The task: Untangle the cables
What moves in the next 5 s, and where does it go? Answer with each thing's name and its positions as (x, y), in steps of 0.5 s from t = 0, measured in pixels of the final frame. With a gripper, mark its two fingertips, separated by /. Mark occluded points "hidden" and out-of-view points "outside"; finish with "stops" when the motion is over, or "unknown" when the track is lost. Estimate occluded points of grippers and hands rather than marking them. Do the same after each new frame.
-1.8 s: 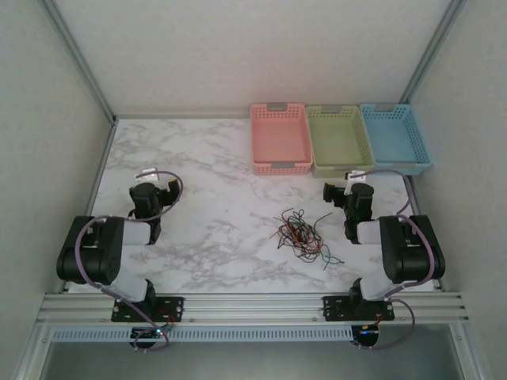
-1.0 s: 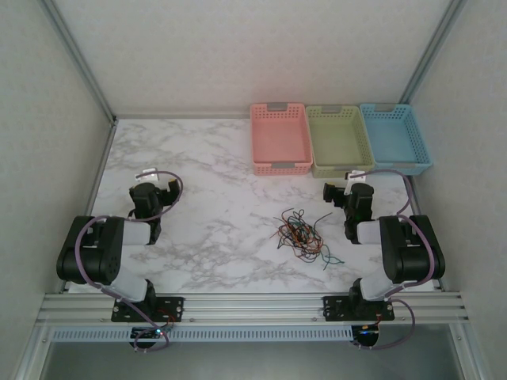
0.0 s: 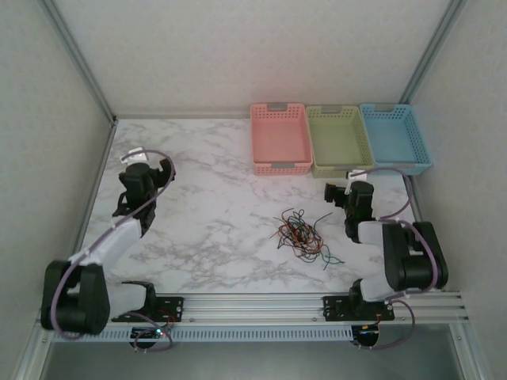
pink plastic basket: (280, 138) (280, 138) (280, 138) (280, 138) (280, 138) (279, 137) (270, 135) (253, 134) (237, 137) (221, 140) (205, 142)
green plastic basket: (339, 140) (339, 140) (339, 140) (339, 140) (339, 140) (338, 140) (329, 138) (311, 136) (295, 138) (280, 139) (265, 141)
blue plastic basket: (394, 139) (394, 139) (394, 139) (394, 139) (394, 139) (394, 139) (386, 138) (368, 138) (352, 138) (337, 138) (322, 138)
robot's left gripper: (130, 170)/(158, 159) (127, 170)/(151, 152) (136, 187)/(164, 176) (130, 200)/(159, 189) stops
robot's right gripper: (333, 184)/(359, 187) (356, 122)/(385, 130) (362, 128)/(382, 133) (359, 134)/(376, 138) (360, 142)/(373, 144) (364, 142)/(370, 143) (358, 142)/(361, 142) (337, 140)/(339, 140) (314, 141)/(316, 141) (299, 141)/(301, 141) (291, 142)/(295, 142)

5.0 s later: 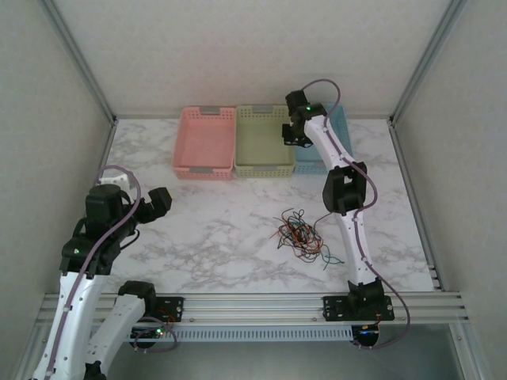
tangled bundle of cables: (299, 235) (299, 235) (299, 235) (299, 235) (299, 235) (299, 235) (284, 218) (239, 213) (226, 219) stops
thin black cable: (301, 227) (301, 227) (301, 227) (301, 227) (301, 227) (301, 227) (282, 207) (247, 197) (237, 201) stops
robot's left gripper: (129, 202)/(158, 191) (128, 202)/(158, 191) (127, 202)/(156, 191) (129, 202)/(158, 191) (130, 202)/(159, 192) (130, 202)/(159, 192) (139, 194)/(166, 184) (166, 195)/(188, 187) (171, 198)/(193, 190) (157, 191)/(182, 184) (148, 199)/(175, 194)
robot's right gripper: (291, 142)/(295, 142) (287, 139)/(299, 139) (294, 150)/(307, 150) (300, 203)/(314, 203) (294, 216)/(306, 215) (298, 214)/(299, 214) (282, 195)/(283, 195) (257, 167)/(258, 167) (268, 198)/(280, 196) (308, 227)/(323, 228) (320, 247)/(332, 248)

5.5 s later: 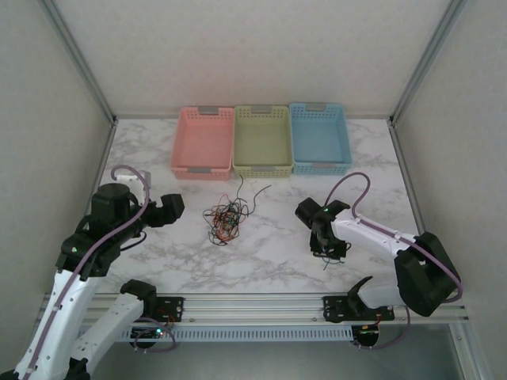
short green cable: (329, 256) (330, 256) (315, 187) (314, 160) (314, 143) (316, 152) stops
robot's left gripper: (145, 200)/(174, 195) (145, 202)/(174, 197) (145, 203)/(174, 198) (144, 203)/(173, 197) (144, 203)/(173, 197) (145, 203)/(173, 197) (170, 212)/(190, 201) (183, 211)/(200, 200) (192, 211)/(208, 202) (192, 212)/(209, 204) (199, 214)/(214, 208)
robot's right gripper: (325, 255)/(332, 256) (326, 254)/(327, 254) (314, 177)/(315, 177) (314, 132)/(314, 132) (308, 140)/(317, 144) (280, 151)/(290, 153) (240, 206)/(248, 206) (233, 209)/(242, 209) (236, 211)/(244, 211) (238, 211)/(244, 211) (240, 208)/(240, 208)

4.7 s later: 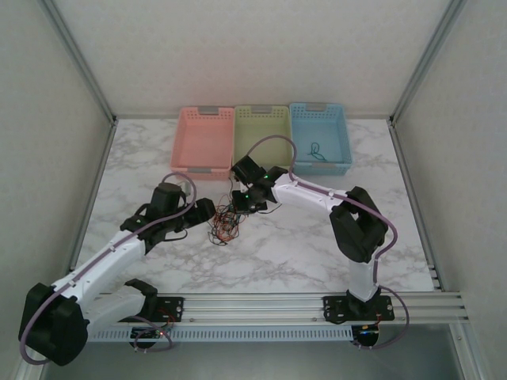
tangled bundle of cables: (226, 220) (226, 221) (226, 222) (225, 223) (225, 224) (221, 228) (220, 226) (242, 220) (252, 214) (265, 212) (272, 212)
thin black cable: (231, 205) (232, 205) (233, 206) (233, 206) (233, 206) (235, 209) (242, 208) (262, 200) (277, 192) (288, 187) (292, 185)
robot's left gripper: (193, 212)/(209, 205) (206, 212)/(219, 208) (210, 213)/(219, 211) (212, 215)/(219, 213) (213, 213)/(213, 213) (205, 205)/(205, 205) (189, 201)/(189, 201) (175, 197)/(175, 197) (169, 197)/(170, 197) stops
robot's right gripper: (238, 211)/(238, 210) (240, 209)/(240, 209) (240, 210)/(240, 210) (240, 210)/(240, 210) (240, 210)/(240, 210) (244, 210)/(244, 210) (250, 203)/(250, 203) (268, 190)/(268, 190) (287, 178)/(288, 178) (294, 176)/(294, 176) (298, 174)/(298, 174)

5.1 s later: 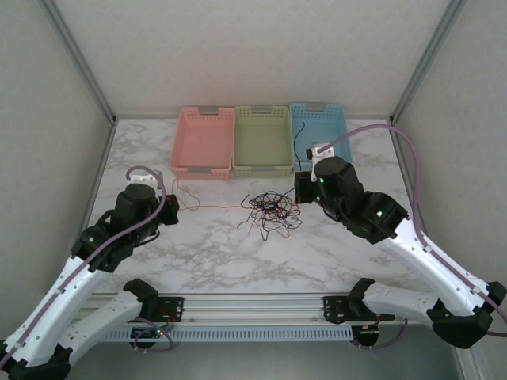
tangled bundle of cables: (273, 211) (275, 210) (276, 207) (256, 222) (218, 241) (189, 255) stops
thin black cable: (293, 184) (303, 185) (317, 189) (329, 202) (329, 208) (326, 183) (326, 127) (296, 107) (269, 101) (256, 138) (256, 146)
robot's left gripper: (168, 196)/(168, 196) (168, 196)/(168, 196) (151, 191)/(151, 191) (127, 191)/(128, 191) (106, 193)/(107, 193) (133, 193)/(133, 192) (156, 186)/(156, 186) (157, 189)/(158, 189) stops
robot's right gripper: (298, 174)/(299, 174) (307, 171)/(308, 171) (337, 180)/(337, 180) (358, 193)/(358, 194) (371, 197)/(372, 197) (357, 176)/(357, 176) (333, 120)/(334, 120) (312, 59)/(313, 59) (276, 92)/(277, 92) (261, 137)/(261, 137) (256, 140)/(266, 140)

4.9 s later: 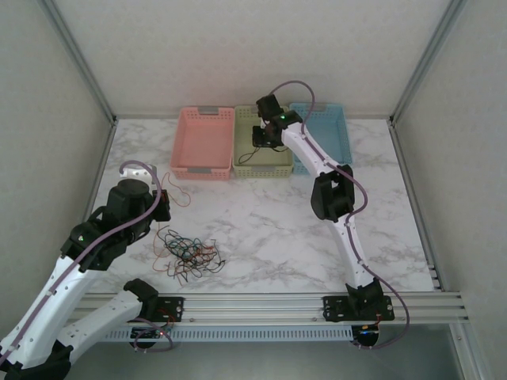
tangled bundle of cables: (189, 255) (189, 255) (189, 255) (189, 255) (189, 255) (190, 255) (201, 250) (238, 231) (270, 215) (278, 214) (279, 214)
robot's right gripper: (258, 142)/(264, 142) (257, 131)/(269, 132) (248, 174)/(257, 172) (214, 244)/(222, 239) (203, 245)/(210, 240) (205, 248)/(207, 246) (216, 237)/(216, 236) (256, 209)/(257, 209) (292, 190)/(292, 190) (307, 189)/(307, 189) (312, 189)/(313, 189)

